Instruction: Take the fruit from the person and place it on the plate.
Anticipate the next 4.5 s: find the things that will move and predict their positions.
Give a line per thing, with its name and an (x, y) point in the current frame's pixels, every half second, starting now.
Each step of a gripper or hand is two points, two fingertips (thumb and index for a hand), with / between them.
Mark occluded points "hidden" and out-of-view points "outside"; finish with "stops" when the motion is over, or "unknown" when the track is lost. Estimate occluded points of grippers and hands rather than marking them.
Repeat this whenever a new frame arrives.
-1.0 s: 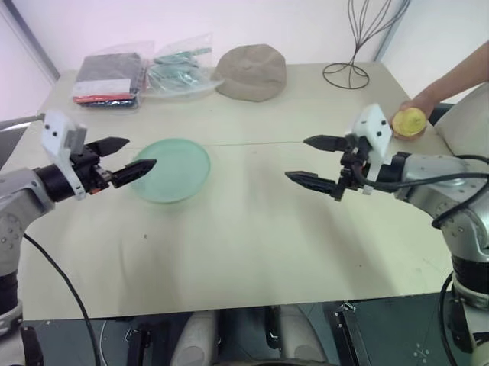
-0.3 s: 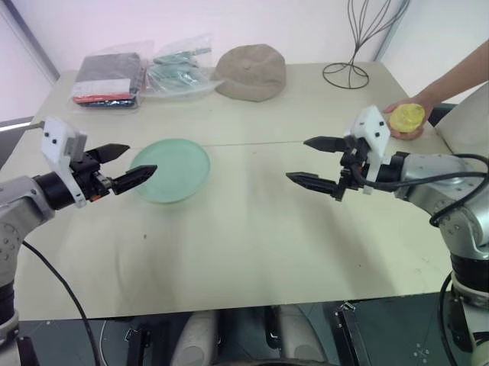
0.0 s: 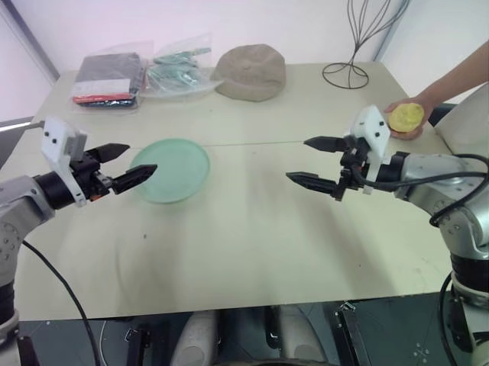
yellow fruit: (406, 117) (320, 89) (186, 54) (166, 72) (156, 79) (154, 79) (151, 87) (145, 127) (157, 158) (162, 175)
left gripper: (130, 146)/(157, 165) (129, 144)/(157, 163) (131, 132)/(159, 147) (136, 109)/(165, 112) (143, 96)/(172, 95) (146, 94)/(174, 94) (145, 101)/(168, 102) (138, 137)/(159, 143) (149, 161)/(168, 173) (151, 170)/(174, 186)
person's hand: (417, 132)/(384, 111) (319, 89)/(303, 70) (168, 33)/(172, 25) (143, 58)/(150, 44) (130, 70)/(140, 52) (127, 70)/(139, 52) (180, 76)/(189, 64) (401, 126)/(394, 118) (413, 132)/(400, 123) (419, 136)/(403, 126)

